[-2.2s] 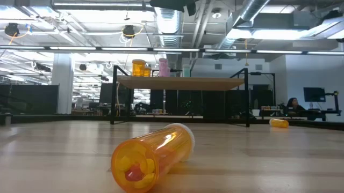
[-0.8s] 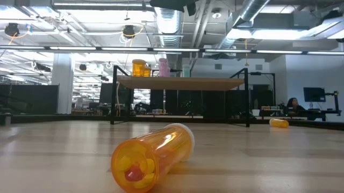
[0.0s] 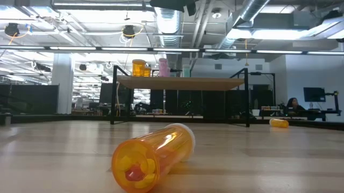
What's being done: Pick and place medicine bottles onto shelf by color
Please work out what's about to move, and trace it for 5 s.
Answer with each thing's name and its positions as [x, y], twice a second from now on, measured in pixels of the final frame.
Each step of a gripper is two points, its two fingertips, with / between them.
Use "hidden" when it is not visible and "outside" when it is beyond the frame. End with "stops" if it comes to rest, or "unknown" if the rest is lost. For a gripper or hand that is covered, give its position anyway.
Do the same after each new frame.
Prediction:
robot's left gripper: outside outside outside outside outside outside outside outside outside outside [116, 0]/outside
robot's right gripper: outside/[152, 5] outside/[152, 5] outside/[152, 5] outside/[152, 5] outside/[152, 5] outside/[152, 5] outside/[152, 5] outside/[152, 5] outside/[151, 2] outside/[151, 3] outside/[154, 14]

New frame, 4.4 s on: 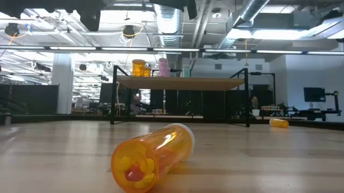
green medicine bottle: [109, 0] [109, 1] [109, 3] [108, 2] [117, 1] hidden [119, 0] stops
robot's left gripper: outside [116, 0]/outside [116, 4]/outside [115, 1]/outside outside outside outside outside outside outside outside
robot's right gripper: outside/[151, 2] outside/[153, 12] outside outside outside outside outside outside stops

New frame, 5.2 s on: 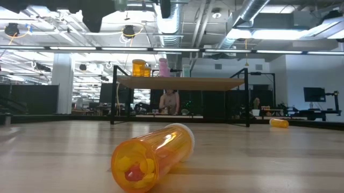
green medicine bottle: [121, 2] [138, 18] [165, 38] [183, 56] [187, 65] [191, 58] [192, 59] [190, 61] [187, 66] [183, 68] [184, 69]
robot's left gripper: [124, 5]/outside [108, 7]/outside [108, 8]/outside [111, 12]/outside [112, 11]/outside [112, 11]/outside [113, 11]/outside [114, 12]/outside stops
robot's right gripper: outside [133, 2]/[136, 9] [169, 22]/[172, 27] [179, 48]/[184, 51] [183, 55]/[188, 58] [187, 48]/[191, 51] [189, 48]/[193, 51] [185, 49]/[189, 52] [186, 57]/[191, 60] [178, 61]/[183, 63] [179, 63]/[184, 64]

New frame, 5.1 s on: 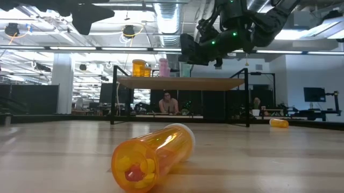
robot's right gripper: [180, 64]/[185, 65] [183, 65]/[188, 67] [183, 66]/[189, 68] [181, 67]/[190, 70] [180, 66]/[190, 69] [184, 72]/[194, 75] [190, 65]/[199, 67] [218, 68]/[227, 70] [277, 104]/[290, 103] [277, 116]/[290, 115] [276, 121]/[288, 119]

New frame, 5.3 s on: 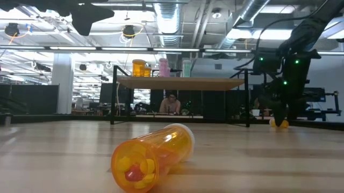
orange medicine bottle: [279, 123] [278, 123] [275, 124] [271, 102] [237, 42] [210, 14] [163, 3] [153, 7] [148, 7] [147, 2] hidden
robot's left gripper: [114, 13]/[109, 0] [114, 13]/[109, 0] [114, 13]/[109, 0] [114, 14]/[108, 1] [126, 17]/[122, 5] [146, 16]/[143, 2] [149, 20]/outside [149, 23]/[148, 3] [147, 12]/outside [147, 6]/outside [147, 0]/outside
robot's right gripper: [277, 125]/[288, 122] [275, 127]/[284, 125] [279, 127]/[285, 126] [273, 110]/[279, 111] [235, 44]/[238, 50] [207, 17]/[209, 23] [158, 5]/[161, 12] [143, 10]/[146, 18] [143, 7]/[146, 15] outside outside

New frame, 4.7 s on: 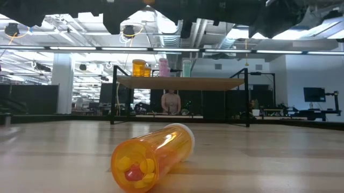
orange medicine bottle: [147, 0] hidden [143, 0] [143, 0] [144, 0] [143, 0] [141, 3] [137, 9] [135, 11] [137, 19] [139, 11]
robot's left gripper: [147, 2]/outside outside outside outside outside outside outside [141, 13]/[140, 7] [140, 15]/[138, 8] [142, 23]/[140, 17] [144, 15]/[143, 8]
robot's right gripper: outside outside outside outside outside outside/[139, 2] outside/[139, 13] outside/[151, 18] [148, 2]/[152, 21] outside/[151, 16] outside/[148, 14]

